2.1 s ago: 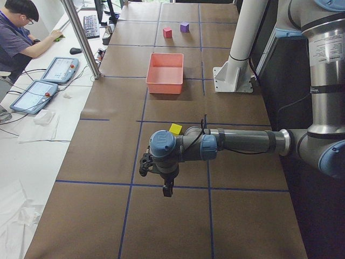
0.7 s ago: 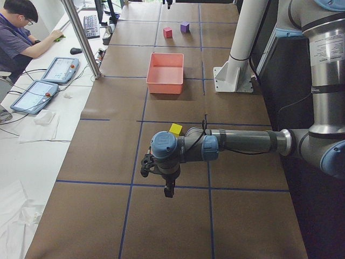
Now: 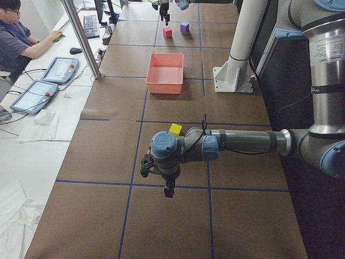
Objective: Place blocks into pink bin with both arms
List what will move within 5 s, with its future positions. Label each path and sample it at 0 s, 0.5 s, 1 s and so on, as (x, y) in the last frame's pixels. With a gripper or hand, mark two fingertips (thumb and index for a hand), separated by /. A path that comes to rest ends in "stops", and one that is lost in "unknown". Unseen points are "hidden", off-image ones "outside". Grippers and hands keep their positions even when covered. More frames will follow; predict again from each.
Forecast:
red block: (168, 33) (167, 32) (165, 32) (164, 31) (165, 36) (168, 45) (170, 54) (171, 64) (171, 70) stops
hand on the left: (57, 36)/(63, 33) (48, 31)/(52, 28) (33, 23)/(36, 19) (18, 16)/(20, 10) (13, 16)/(15, 10) (16, 21)/(19, 18) (18, 26)/(23, 24) stops
robot's left gripper: (172, 193)/(175, 174) (172, 194)/(175, 174) (172, 194)/(175, 174) (172, 193)/(175, 174) (171, 191)/(175, 172) (166, 186)/(171, 167) (154, 178)/(161, 160) (150, 176)/(158, 158) (151, 168)/(158, 152) (156, 162)/(155, 146) (157, 158)/(154, 143)
robot's right gripper: (167, 26)/(163, 22) (169, 31)/(165, 27) (171, 36)/(167, 31) (168, 36)/(165, 32) (162, 34)/(161, 31) (163, 43)/(164, 40) (171, 58)/(173, 53) (172, 59)/(174, 52) (163, 46)/(163, 40) (157, 30)/(155, 24) (156, 16)/(153, 11)

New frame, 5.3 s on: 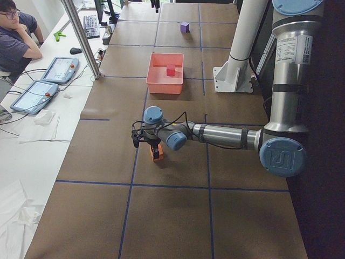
orange block: (157, 153) (157, 154) (156, 152) (155, 146) (157, 120) (160, 92) (162, 68) (162, 71) (162, 73) stops
hand on the left: (17, 26)/(23, 24) (17, 26)/(23, 24) (17, 25)/(22, 24) (15, 24)/(19, 21) (14, 24)/(19, 20) (14, 24)/(19, 19) (14, 24)/(19, 19) (14, 23)/(18, 18) stops
robot's left gripper: (155, 157)/(153, 143) (158, 159)/(155, 145) (158, 160)/(156, 147) (156, 153)/(155, 144) (146, 120)/(146, 112) (149, 89)/(149, 81) (163, 72)/(164, 66) (167, 72)/(168, 63) stops
robot's right gripper: (158, 14)/(154, 9) (158, 14)/(155, 9) (159, 14)/(156, 9) (161, 14)/(157, 9) (166, 12)/(162, 8) (175, 12)/(170, 8) (178, 12)/(172, 8) (182, 16)/(176, 13) (187, 23)/(180, 20) (189, 26)/(182, 24) (189, 30)/(183, 27)

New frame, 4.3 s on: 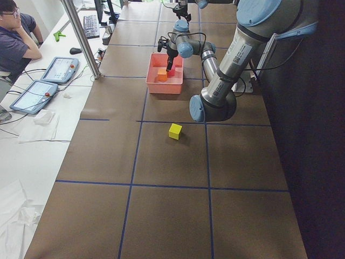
purple block: hidden hidden hidden hidden hidden (167, 28) (168, 44) (169, 61) (169, 62) stops
hand on the left: (14, 23)/(18, 16) (14, 23)/(18, 16) (14, 23)/(18, 16) (14, 23)/(18, 16) (15, 24)/(19, 18) (16, 27)/(21, 22) stops
robot's left gripper: (167, 72)/(169, 63) (168, 72)/(169, 63) (168, 73)/(169, 64) (168, 75)/(170, 66) (162, 84)/(167, 75) (155, 103)/(162, 94) (155, 125)/(164, 115) (160, 137)/(169, 126) (162, 137)/(169, 125) (169, 134)/(175, 123) (174, 136)/(180, 124)
robot's right gripper: (188, 25)/(181, 22) (190, 28)/(183, 26) (188, 31)/(183, 29) (184, 31)/(180, 29) (176, 30)/(174, 27) (169, 31)/(169, 28) (168, 48)/(169, 44) (169, 61)/(170, 55) (166, 58)/(167, 51) (166, 48)/(165, 42) (167, 45)/(166, 40)

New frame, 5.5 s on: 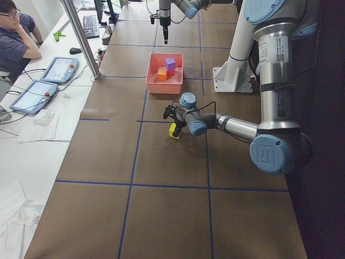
yellow block: (175, 131) (173, 110) (171, 89) (169, 68) (170, 72) (172, 78) (173, 84) stops
robot's left gripper: (176, 136)/(180, 129) (176, 116)/(179, 110) (173, 84)/(176, 79) (170, 71)/(172, 66) (168, 73)/(170, 65) (165, 80)/(169, 71) (146, 105)/(155, 96) (137, 153)/(146, 138) (152, 172)/(158, 154) (161, 181)/(166, 162) (164, 181)/(168, 163)
robot's right gripper: (167, 45)/(166, 39) (166, 40)/(165, 34) (165, 30)/(163, 25) (166, 18)/(162, 14) (169, 14)/(165, 9) (172, 9)/(167, 5) (179, 1)/outside outside stops

